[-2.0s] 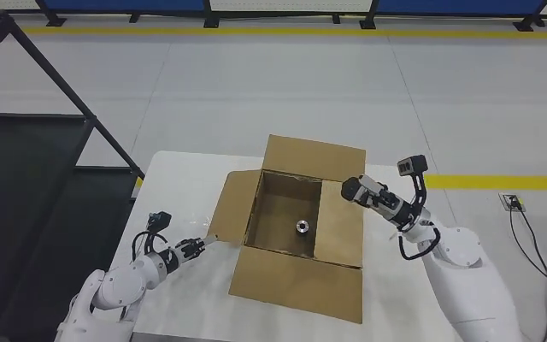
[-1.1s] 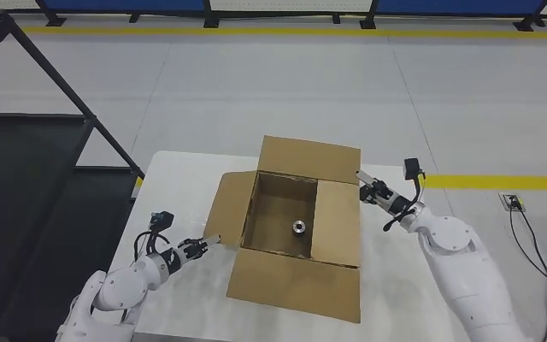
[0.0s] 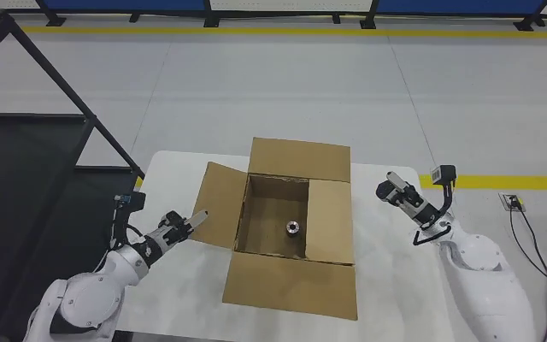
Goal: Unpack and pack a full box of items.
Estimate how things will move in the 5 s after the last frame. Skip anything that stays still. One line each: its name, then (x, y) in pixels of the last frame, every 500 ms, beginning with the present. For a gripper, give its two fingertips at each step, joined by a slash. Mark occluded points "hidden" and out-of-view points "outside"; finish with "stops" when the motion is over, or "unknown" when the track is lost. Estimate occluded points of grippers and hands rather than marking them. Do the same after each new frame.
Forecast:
robot's left gripper: (178, 218)/(208, 213) (238, 207)/(259, 207) (284, 215)/(310, 207) (292, 219)/(319, 212) (305, 221)/(335, 214) (323, 207)/(349, 204) (352, 204)/(381, 204) (366, 221)/(399, 221) (365, 206)/(392, 203) (333, 174)/(349, 177) (245, 192)/(250, 205)
robot's right gripper: (390, 173)/(380, 185) (433, 203)/(405, 205) (465, 215)/(432, 218) (474, 217)/(440, 221) (476, 222)/(442, 225) (490, 226)/(452, 228) (518, 231)/(471, 229) (497, 250)/(455, 245) (456, 262)/(419, 250) (441, 281)/(400, 253) (415, 238)/(395, 230)

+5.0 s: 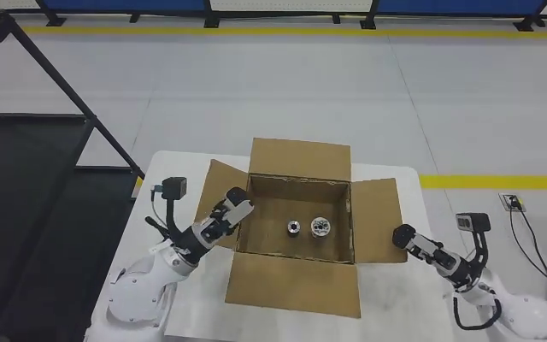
robot's left gripper: (245, 192)/(250, 205) (208, 202)/(197, 219) (191, 210)/(175, 230) (188, 216)/(167, 236) (179, 217)/(154, 237) (178, 214)/(156, 232) (122, 203)/(81, 208) stops
robot's right gripper: (415, 238)/(395, 230) (397, 233)/(386, 234) (364, 225)/(363, 230) (366, 215)/(359, 219) (371, 212)/(361, 204) (355, 218)/(349, 201) (268, 236)/(294, 205) (259, 232)/(284, 204) (261, 235)/(290, 202) (269, 236)/(297, 203) (272, 236)/(288, 214)

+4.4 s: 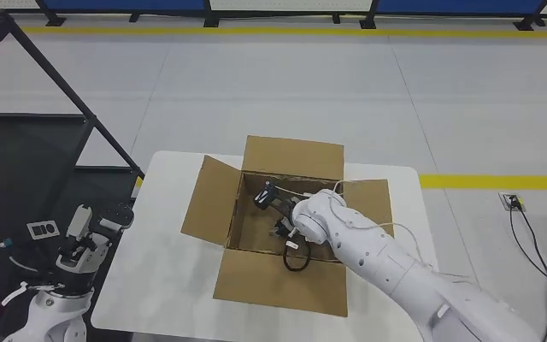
small metal cylinder: hidden hidden hidden hidden hidden (316, 203) (419, 209) (415, 240) (413, 243) (411, 245) (409, 248)
robot's right gripper: (269, 236)/(298, 202) (270, 239)/(291, 212) (275, 219)/(280, 213) (273, 204)/(278, 198) (305, 205)/(313, 199) (311, 198)/(319, 193) (416, 201)/(427, 201) (411, 237)/(421, 236) (405, 240)/(414, 240) (390, 242)/(428, 240) (413, 195)/(477, 199)

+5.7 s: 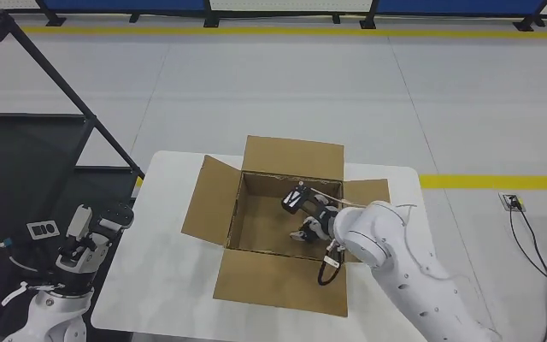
large perforated metal cylinder: (313, 227) hidden hidden hidden (353, 211) (422, 240) (419, 268) (411, 268) stops
robot's right gripper: (290, 238)/(321, 199) (292, 237)/(320, 202) (298, 241)/(324, 211) (297, 222)/(309, 208) (342, 208)/(363, 196) (426, 246)/(451, 244) (407, 270)/(428, 267) (402, 268)/(423, 265) (399, 267)/(420, 263) (394, 267)/(427, 262) (399, 254)/(449, 252)

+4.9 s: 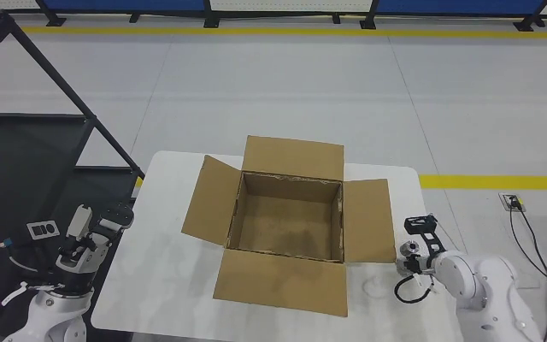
large perforated metal cylinder: (409, 268) (409, 268) (409, 268) (409, 268) (409, 268) (409, 268) (409, 268) (409, 268) (409, 268) (409, 268) (417, 259)
robot's right gripper: (394, 262)/(440, 257) (394, 234)/(429, 233) (383, 221)/(401, 219) (379, 220)/(390, 219) (378, 216)/(382, 216) (378, 214)/(385, 213) (412, 234)/(444, 226) (407, 234)/(446, 222) (407, 278)/(444, 258) (398, 277)/(429, 260) (409, 264)/(421, 257)

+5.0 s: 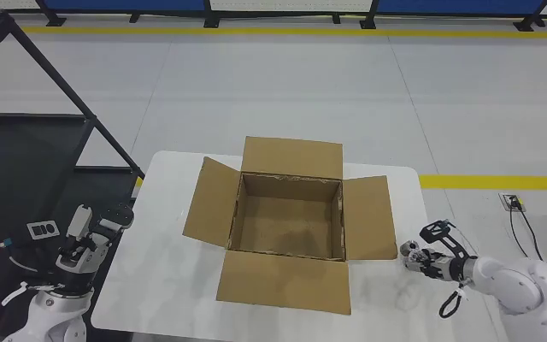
large perforated metal cylinder: (417, 259) (382, 235) (340, 216) (283, 214) (279, 217) (281, 218) (283, 215) stops
robot's right gripper: (409, 264)/(421, 257) (419, 223)/(433, 214) (323, 224)/(335, 211) (272, 221)/(285, 210) (273, 223)/(286, 214) (269, 225)/(289, 212) (258, 211)/(292, 186) (282, 208)/(314, 182) (397, 194)/(445, 176) (410, 245)/(447, 230) (397, 250)/(428, 235)

